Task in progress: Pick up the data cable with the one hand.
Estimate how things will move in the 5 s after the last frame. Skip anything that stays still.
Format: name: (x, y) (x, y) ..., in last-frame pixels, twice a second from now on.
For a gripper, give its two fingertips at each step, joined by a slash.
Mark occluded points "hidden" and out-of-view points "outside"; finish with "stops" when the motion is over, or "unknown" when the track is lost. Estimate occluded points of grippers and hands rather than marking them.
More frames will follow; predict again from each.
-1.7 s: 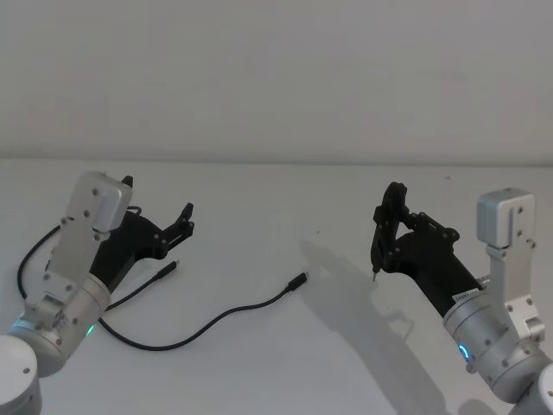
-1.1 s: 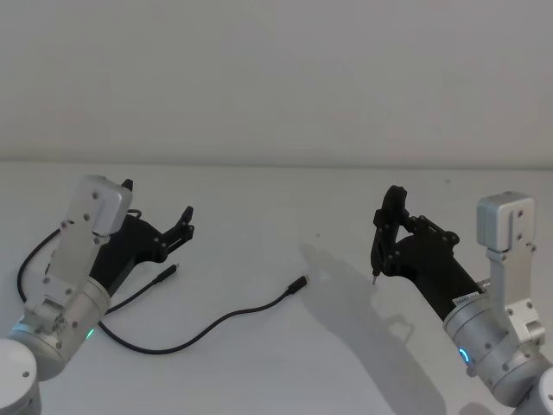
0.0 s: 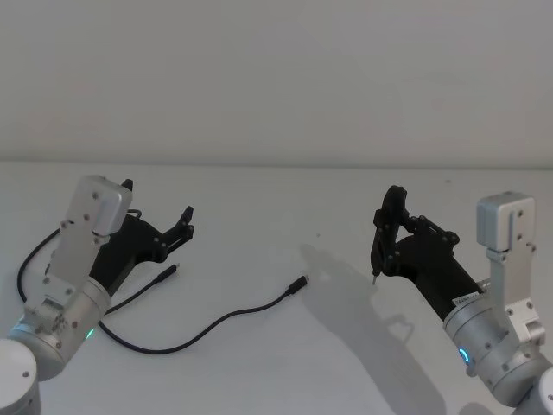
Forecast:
black electric screwdriver: (387, 230) (387, 230) (387, 230) (387, 230) (387, 230) (382, 221) (375, 206) (363, 175) (353, 168) (341, 171) (334, 184)
left gripper: (130, 181)/(191, 207) (130, 181)/(191, 207) (130, 181)/(191, 207) (130, 181)/(191, 207) (130, 181)/(191, 207) (139, 179)/(198, 207) (156, 179)/(213, 209) (194, 190)/(243, 225) (209, 204)/(252, 240) (217, 217)/(256, 257) (225, 243)/(258, 288)
right gripper: (378, 215)/(397, 212) (378, 215)/(397, 212) (378, 215)/(397, 212) (378, 215)/(397, 212) (378, 215)/(397, 212) (374, 207)/(392, 204) (367, 191)/(386, 188) (356, 162)/(375, 159) (346, 155)/(364, 152) (333, 158)/(352, 156) (326, 170)/(344, 167)

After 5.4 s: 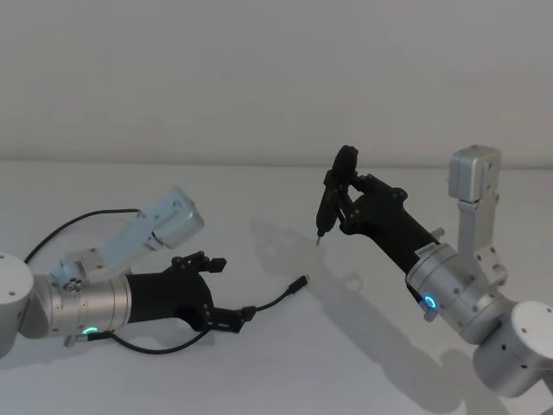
black electric screwdriver: (336, 189) (339, 191) (337, 201) (332, 215) (327, 225) (325, 215) (323, 217) (321, 218) (319, 219) stops
left gripper: (226, 263)/(256, 310) (223, 278)/(251, 327) (224, 291)/(246, 329) (227, 301)/(239, 322) (230, 310)/(233, 316) stops
right gripper: (328, 176)/(347, 173) (331, 177)/(349, 175) (329, 187)/(347, 184) (323, 201)/(341, 199) (319, 211)/(337, 208) (317, 201)/(334, 199) (315, 203)/(333, 201) (312, 204)/(330, 201) (310, 205)/(329, 202) stops

